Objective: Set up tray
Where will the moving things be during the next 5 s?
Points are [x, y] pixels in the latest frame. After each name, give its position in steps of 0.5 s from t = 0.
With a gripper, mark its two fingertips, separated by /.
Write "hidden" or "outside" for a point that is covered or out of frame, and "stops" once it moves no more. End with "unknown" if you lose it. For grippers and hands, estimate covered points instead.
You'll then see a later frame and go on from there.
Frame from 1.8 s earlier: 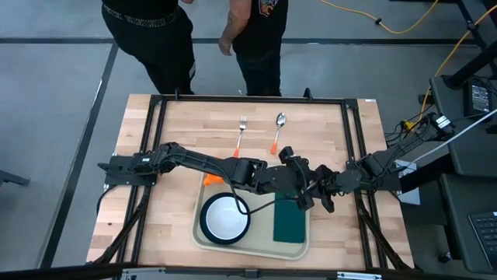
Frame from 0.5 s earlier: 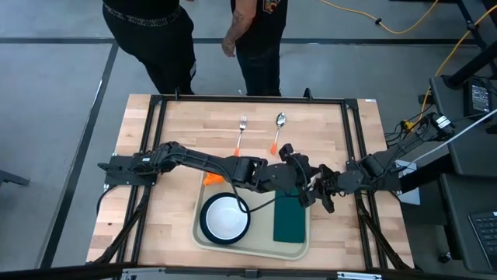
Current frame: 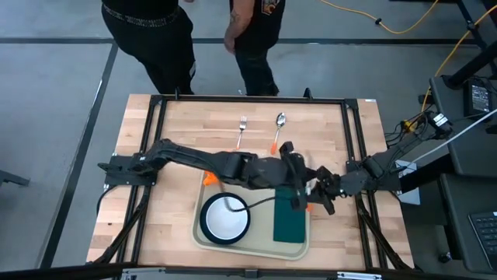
knife with orange handle: [309, 187] [301, 197] [295, 205] [295, 212] [300, 212] [299, 212] [298, 212] [296, 211] [295, 210] [298, 211] [299, 211]
robot's left gripper: [320, 172]/[320, 172] [293, 130]/[295, 135] [260, 99]/[262, 103] [244, 85]/[246, 90] [245, 89]/[247, 93] stops
robot's right gripper: [303, 201]/[303, 199] [299, 215]/[299, 215] [286, 222]/[286, 222] [289, 228]/[289, 228] [297, 228]/[298, 228] [293, 227]/[294, 227] [293, 228]/[294, 228] [291, 224]/[292, 224] [292, 223]/[293, 224] [297, 224]/[297, 224] [297, 225]/[298, 225]

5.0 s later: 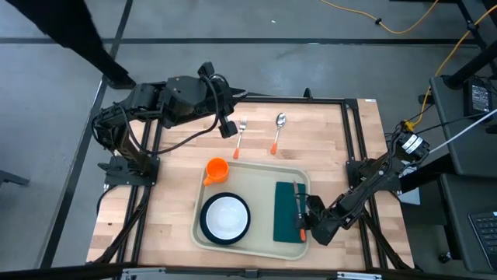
knife with orange handle: [299, 211] [302, 211] [304, 211] [302, 214] [299, 216] [298, 218] [305, 204] [307, 190] [303, 187] [299, 187] [295, 187]
robot's left gripper: [245, 92]/[246, 95] [245, 93]/[246, 96] [244, 92]/[246, 95] [248, 96]/[249, 99] [250, 98]/[251, 101] [250, 98]/[251, 101] [264, 128]/[264, 130] [295, 159]/[295, 163] [302, 166]/[302, 168] [303, 158]/[303, 160] [305, 157]/[306, 159]
robot's right gripper: [297, 225]/[298, 225] [296, 218]/[296, 218] [301, 226]/[301, 225] [292, 231]/[293, 231] [292, 231]/[293, 231] [292, 232]/[293, 233] [300, 216]/[301, 216] [300, 201]/[300, 201] [294, 199]/[295, 199] [293, 200]/[293, 200] [287, 200]/[288, 199]

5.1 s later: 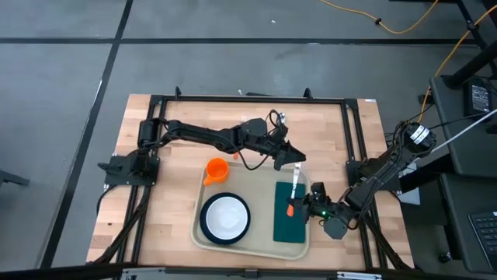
knife with orange handle: [294, 187] [295, 184] [298, 179] [302, 173] [301, 173] [300, 173] [297, 169] [301, 177] [300, 194] [297, 207] [307, 214]
robot's left gripper: [306, 157]/[306, 160] [304, 166]/[304, 168] [300, 181]/[300, 183] [300, 182]/[300, 183] [301, 181]/[301, 182] [300, 182]/[300, 182] [297, 182]/[297, 183] [299, 182]/[299, 182] [307, 200]/[307, 200] [295, 215]/[295, 215] [312, 223]/[312, 223]
robot's right gripper: [287, 200]/[287, 199] [287, 198]/[287, 197] [290, 190]/[290, 190] [291, 185]/[292, 185] [289, 183]/[289, 183] [288, 187]/[289, 186] [290, 217]/[292, 212] [321, 217]/[325, 214] [340, 188]/[345, 184] [331, 179]/[335, 173] [329, 176]/[333, 171]

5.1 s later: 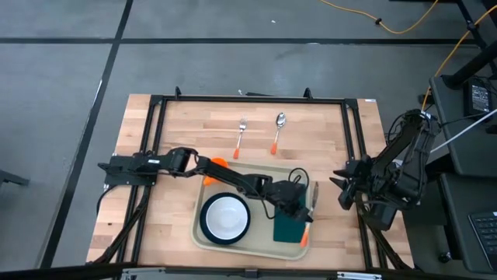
knife with orange handle: [310, 215] [301, 214] [301, 214] [301, 214] [301, 214] [301, 215] [300, 214] [299, 213] [298, 213] stops
robot's left gripper: [311, 221]/[311, 221] [301, 221]/[301, 221] [304, 219]/[304, 219] [303, 219]/[303, 219] [302, 221]/[302, 221] [301, 220]/[302, 220] [301, 219]/[303, 219] [300, 218]/[304, 219] [298, 218]/[303, 218] [294, 218]/[300, 218] [291, 214]/[297, 215]

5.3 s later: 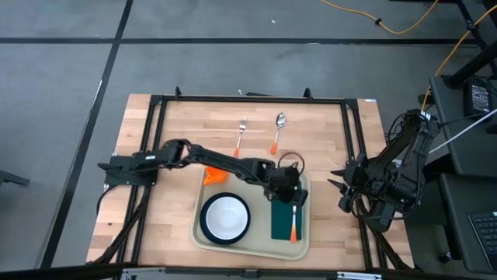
robot's left gripper: [294, 204]/[301, 206] [295, 159]/[300, 164] [274, 148]/[278, 157] [238, 117]/[242, 127] [233, 100]/[238, 107] [229, 91]/[235, 97] stops
robot's right gripper: [329, 180]/[332, 173] [323, 161]/[327, 155] [285, 140]/[288, 134] [277, 131]/[280, 127] [285, 113]/[289, 110] [282, 110]/[287, 103] [281, 115]/[285, 109] [280, 115]/[284, 110] [280, 118]/[283, 113] [282, 116]/[282, 116] [284, 114]/[284, 114]

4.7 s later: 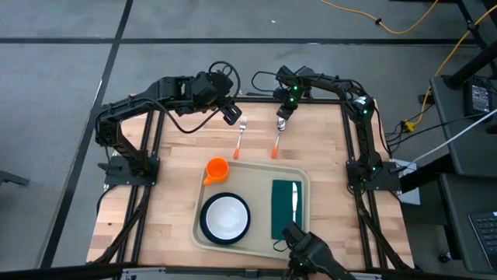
spoon with orange handle: [278, 138] [277, 132] [277, 126] [279, 127] [287, 153] [287, 185] [285, 210] stops
robot's left gripper: [230, 92]/[236, 99] [230, 92]/[236, 99] [230, 92]/[235, 99] [221, 91]/[227, 97] [209, 84]/[215, 91] [211, 88]/[215, 96] [211, 89]/[216, 97] [213, 88]/[217, 96] stops
robot's right gripper: [283, 118]/[283, 117] [281, 106]/[281, 106] [278, 99]/[278, 99] [277, 102]/[277, 102] [285, 119]/[285, 119] [285, 167]/[285, 167] [287, 184]/[287, 184] stops

